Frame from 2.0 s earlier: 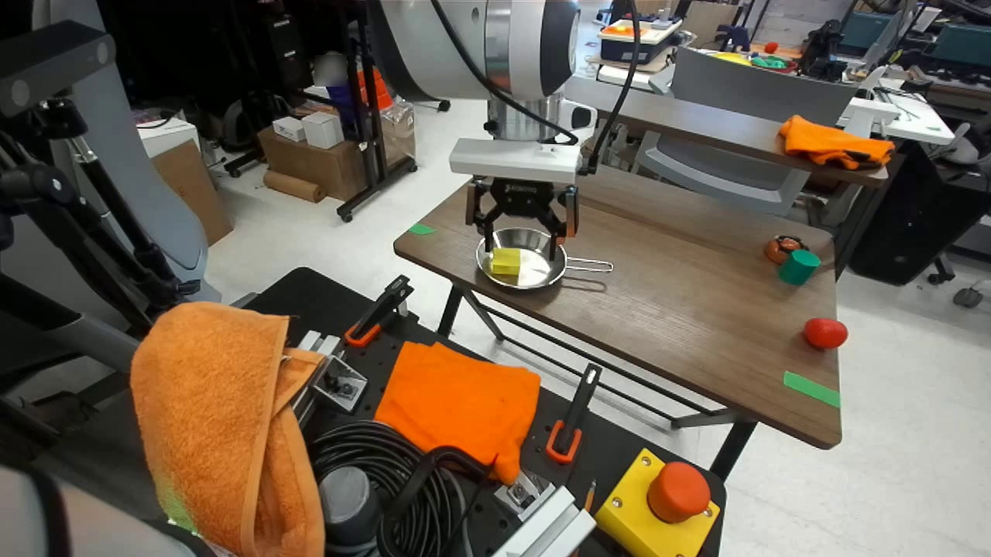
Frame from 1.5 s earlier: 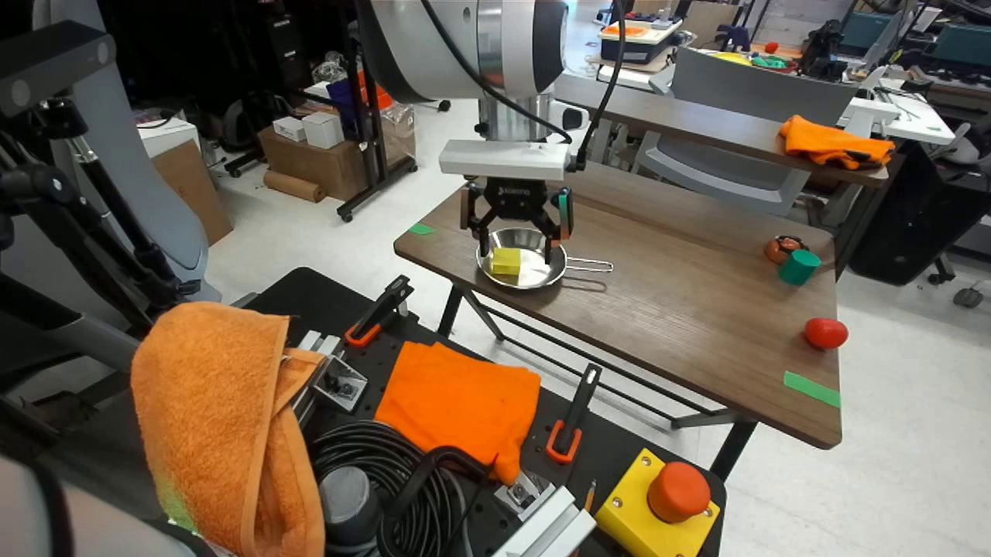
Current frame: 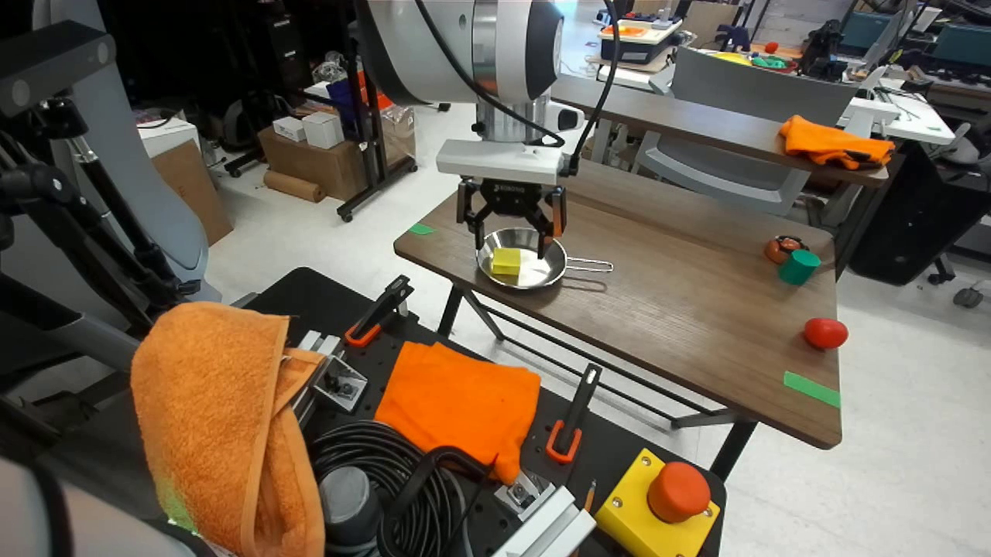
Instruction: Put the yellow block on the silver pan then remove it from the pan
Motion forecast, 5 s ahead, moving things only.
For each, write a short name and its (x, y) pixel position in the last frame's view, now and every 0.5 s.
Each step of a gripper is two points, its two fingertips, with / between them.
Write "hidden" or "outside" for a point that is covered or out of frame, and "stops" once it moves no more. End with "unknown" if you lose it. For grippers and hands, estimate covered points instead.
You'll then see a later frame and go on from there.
gripper: (538, 254)/(482, 247) (538, 254)/(482, 247) (537, 259)/(481, 251) (537, 261)/(480, 254) (529, 264)/(489, 259) (523, 266)/(495, 262) (522, 265)/(493, 261) (520, 247)/(491, 243) (544, 218)/(505, 213) (583, 204)/(540, 195) (577, 199)/(515, 183)

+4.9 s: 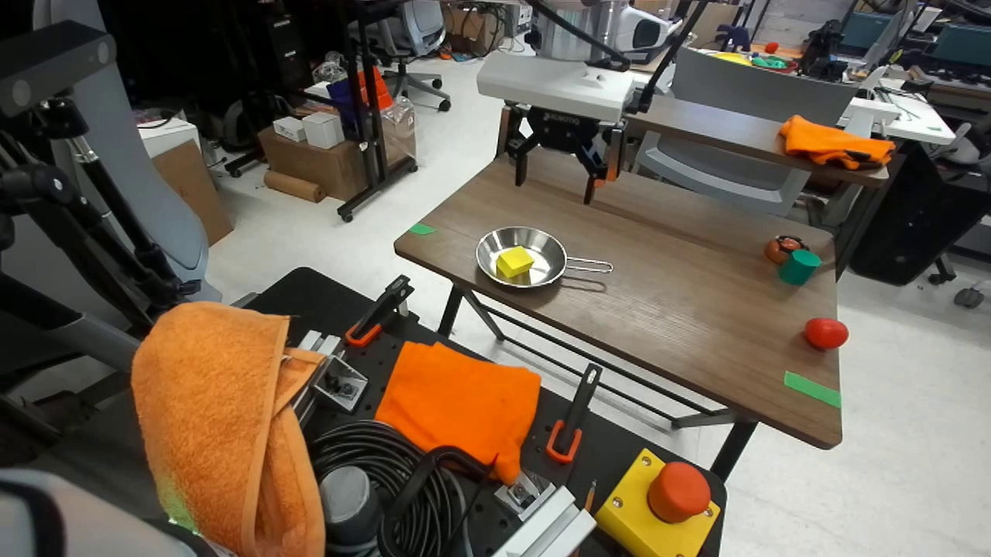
gripper: (585, 199)/(523, 184) (536, 203)/(477, 186) (557, 214)/(498, 202) (550, 232)/(498, 218) (509, 227)/(461, 205) (537, 232)/(488, 213) (538, 252)/(495, 232) (528, 260)/(488, 239) (538, 263)/(497, 244) (544, 262)/(503, 243) (548, 260)/(508, 242)

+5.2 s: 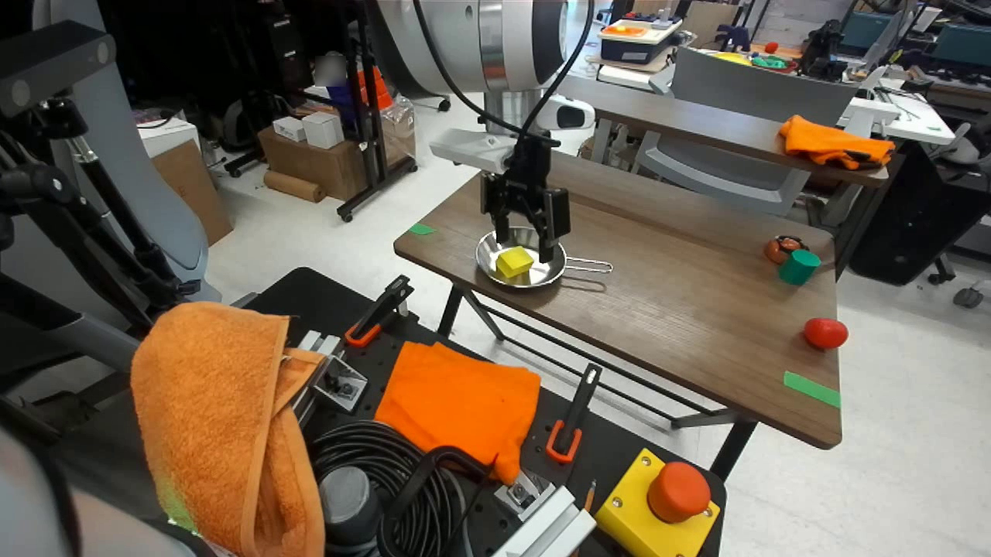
gripper: (544, 259)/(504, 242) (526, 259)/(501, 249) (514, 257)/(509, 255) (526, 258)/(496, 248) (529, 255)/(483, 238) (524, 259)/(478, 237) (525, 259)/(479, 237) (533, 255)/(487, 233) (530, 258)/(484, 236) (535, 259)/(489, 238) (545, 249)/(497, 226)

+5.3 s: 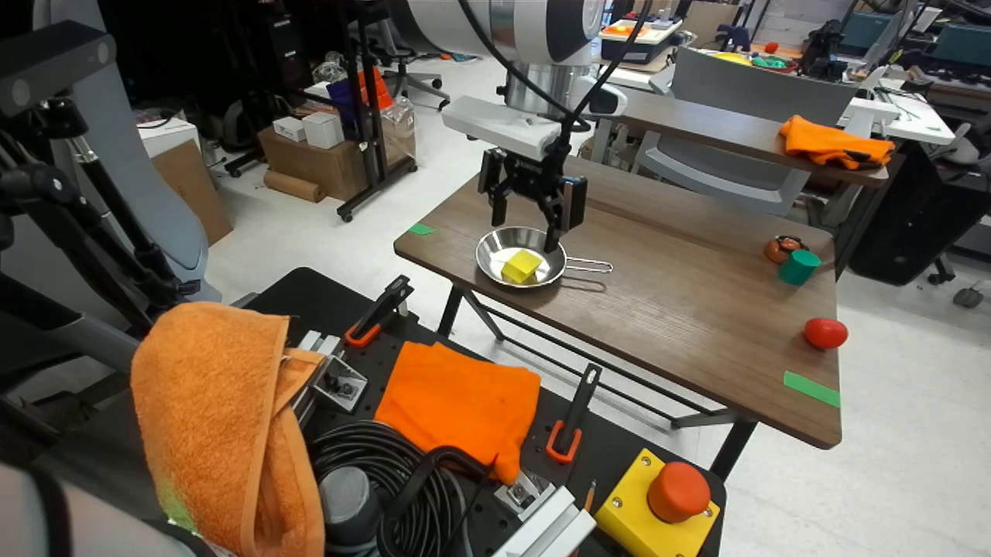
gripper: (547, 249)/(499, 225) (557, 240)/(507, 213) (560, 236)/(508, 209) (548, 240)/(495, 216) (561, 246)/(508, 222) (576, 258)/(522, 235) (576, 266)/(523, 244) (575, 264)/(524, 242) (562, 261)/(513, 237) (555, 262)/(508, 237) (553, 271)/(504, 247)

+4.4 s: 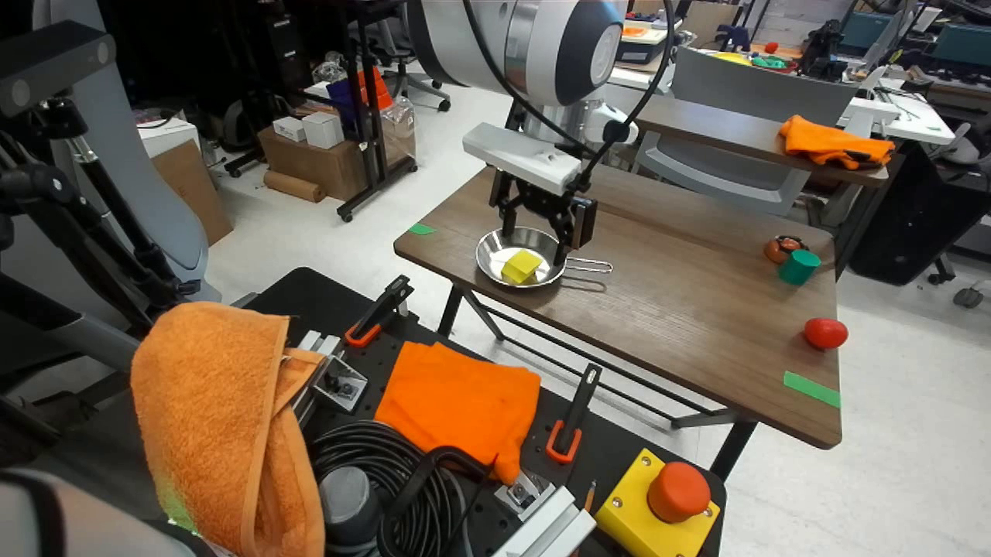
gripper: (556, 261)/(508, 236) (553, 268)/(505, 244) (552, 278)/(502, 256) (553, 283)/(502, 262) (552, 274)/(501, 254) (537, 265)/(486, 245) (537, 266)/(487, 245) (540, 266)/(489, 246) (540, 269)/(489, 249) (540, 278)/(490, 258) (529, 279)/(504, 269)

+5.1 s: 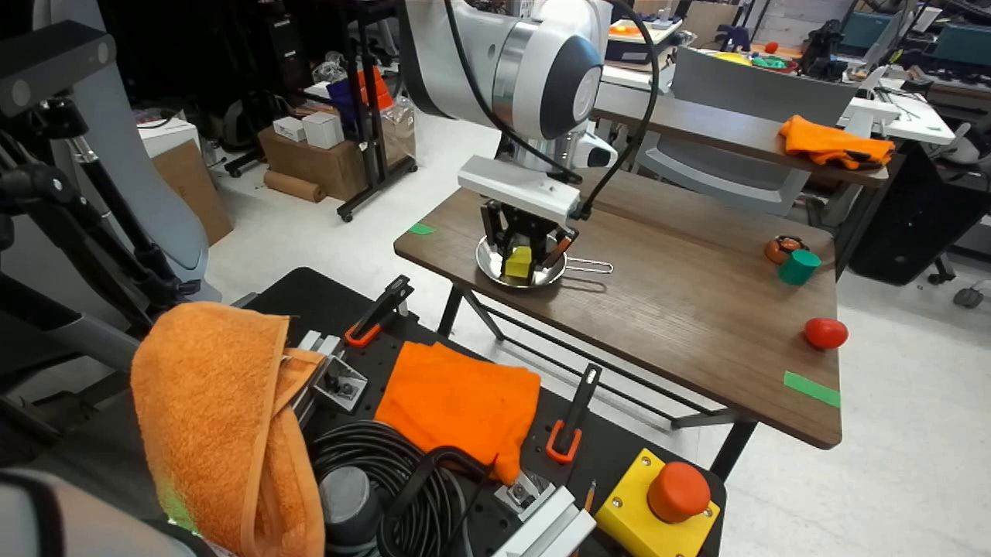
yellow block: (519, 263) (521, 257) (539, 232) (616, 199) (674, 202) (740, 227) (733, 240) (747, 240) (765, 238) (784, 237) (766, 254)
gripper: (528, 279)/(505, 270) (530, 275)/(507, 266) (550, 249)/(526, 241) (629, 220)/(601, 210) (685, 223)/(655, 210) (762, 253)/(727, 239) (746, 265)/(715, 247) (750, 275)/(718, 256) (798, 253)/(763, 236) (795, 263)/(761, 246) (775, 280)/(740, 264)

